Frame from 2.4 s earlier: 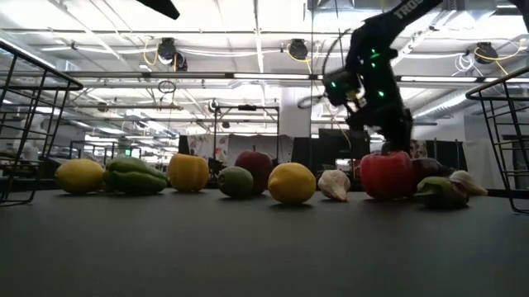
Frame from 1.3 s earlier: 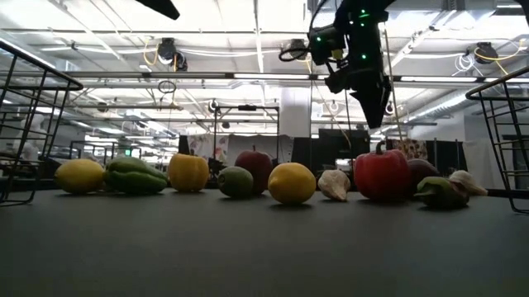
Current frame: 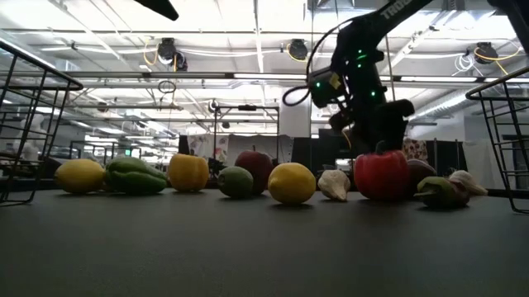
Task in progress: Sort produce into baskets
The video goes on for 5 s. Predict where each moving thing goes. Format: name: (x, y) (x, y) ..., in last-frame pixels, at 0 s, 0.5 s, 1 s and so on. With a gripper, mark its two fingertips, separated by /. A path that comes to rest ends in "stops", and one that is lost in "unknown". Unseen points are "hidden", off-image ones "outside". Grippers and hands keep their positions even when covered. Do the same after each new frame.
dark purple eggplant: (411, 177) (411, 177) (415, 177) (420, 177) (428, 177) (427, 177) (427, 177) (428, 177) (431, 177) (434, 177) (436, 151)
right gripper: (393, 172)/(370, 170) (392, 177)/(368, 173) (401, 186)/(374, 181) (405, 186)/(378, 181) (410, 185)/(382, 181) (407, 185)/(379, 181) (410, 185)/(382, 181) (418, 185)/(392, 182) (424, 187)/(402, 183) (428, 189)/(412, 185) (428, 167)/(416, 163)

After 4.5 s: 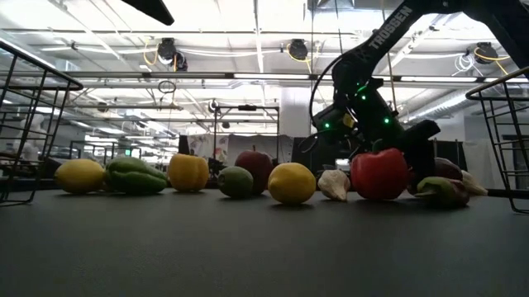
dark purple eggplant: (434, 177) (436, 151) (427, 89) (481, 26) (511, 33) hidden hidden hidden hidden hidden hidden
left gripper: (169, 26)/(174, 21) (169, 26)/(174, 21) (169, 26)/(174, 21) (169, 26)/(174, 21) (169, 26)/(174, 21) (175, 26)/(180, 21) (182, 27)/(187, 22) (193, 28)/(198, 23) (213, 38)/(220, 32) (264, 78)/(275, 70) (279, 124)/(301, 119)
right gripper: (428, 189)/(412, 185) (428, 167)/(416, 163) (415, 97)/(405, 95) (476, 25)/(456, 29) (513, 28)/(493, 32) outside outside outside outside outside outside

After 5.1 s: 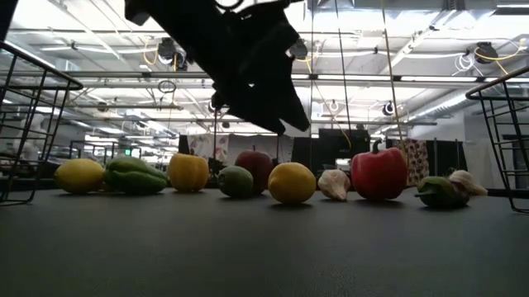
red bell pepper: (379, 173) (379, 173) (379, 173) (379, 173) (379, 173) (379, 173) (379, 173) (379, 173) (379, 173) (361, 156) (343, 140)
left gripper: (282, 134)/(307, 129) (262, 118)/(277, 113) (241, 102)/(248, 98) (228, 96)/(232, 92) (220, 97)/(224, 93) (213, 97)/(217, 94) (213, 97)/(217, 94) (213, 97)/(217, 94) (213, 97)/(217, 94) (208, 91)/(212, 88) (203, 84)/(207, 81)
right gripper: outside outside (360, 72)/(356, 69) (365, 87)/(360, 85) (373, 112)/(366, 110) (378, 133)/(370, 130) (377, 133)/(369, 131) (376, 137)/(369, 134) (381, 152)/(374, 150) (365, 135)/(359, 133) (348, 118)/(344, 117)

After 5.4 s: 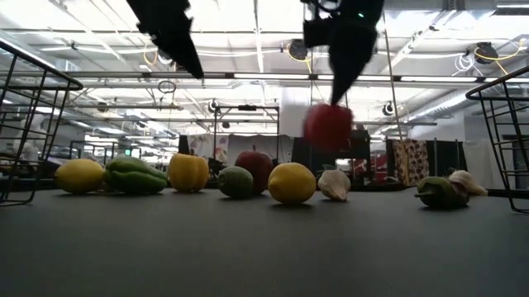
red bell pepper: (328, 126) (249, 129) (200, 145) (188, 155) (200, 158) (231, 167) (220, 172) stops
left gripper: (199, 78)/(203, 76) (181, 48)/(188, 45) (166, 41)/(173, 37) (153, 48)/(159, 44) (151, 49)/(158, 45) (151, 49)/(158, 45) (169, 51)/(176, 46) (213, 58)/(222, 49) (267, 106)/(271, 104) (262, 156)/(269, 152) (259, 166)/(267, 161)
right gripper: (335, 105)/(331, 103) (264, 109)/(260, 107) (217, 125)/(212, 121) (204, 134)/(199, 130) (204, 133)/(197, 128) (205, 130)/(193, 123) (269, 91)/(263, 85) (341, 59)/(336, 57) (364, 45)/(360, 42) (369, 44)/(365, 40) (369, 44)/(365, 40)

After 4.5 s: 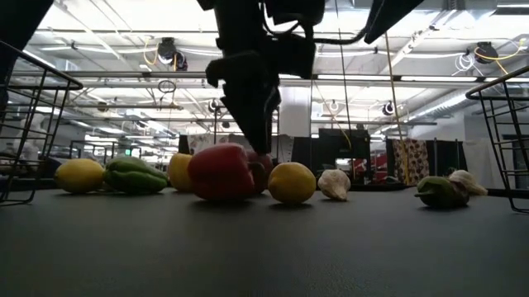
red bell pepper: (222, 172) (223, 172) (221, 172) (219, 172) (211, 170) (200, 166) (182, 112) (109, 29) (42, 37) hidden hidden
left gripper: (262, 156)/(269, 152) (259, 166)/(267, 161) (256, 171)/(263, 167) (253, 175)/(260, 171) (245, 173)/(252, 169) (234, 168)/(240, 165) (230, 125)/(237, 123) outside (50, 44)/(57, 40) outside outside
right gripper: (369, 44)/(365, 40) (369, 44)/(365, 40) (369, 44)/(365, 40) (369, 44)/(365, 40) (368, 44)/(364, 40) (368, 44)/(364, 40) (365, 42)/(362, 38) (365, 39)/(361, 36) (358, 32)/(354, 29) (352, 27)/(348, 24) (349, 24)/(344, 21)

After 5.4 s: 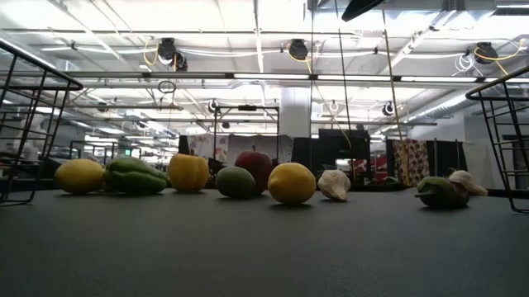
large green pepper: (135, 177) (135, 177) (135, 177) (135, 177) (135, 177) (135, 177) (135, 176) (135, 176) (135, 163) (134, 94) hidden
left gripper: outside (156, 4)/(165, 4) (171, 61)/(177, 61) (171, 102)/(162, 98) (168, 143)/(153, 134) (166, 164)/(148, 154) (162, 184)/(147, 171) (159, 191)/(149, 179) (158, 181)/(151, 170) (161, 110)/(154, 103) outside
right gripper: (345, 21)/(341, 18) (345, 21)/(341, 18) (348, 23)/(343, 20) (357, 46)/(353, 43) (357, 49)/(353, 45) (345, 38)/(341, 35) (332, 27)/(328, 22) (329, 27)/(325, 23) stops

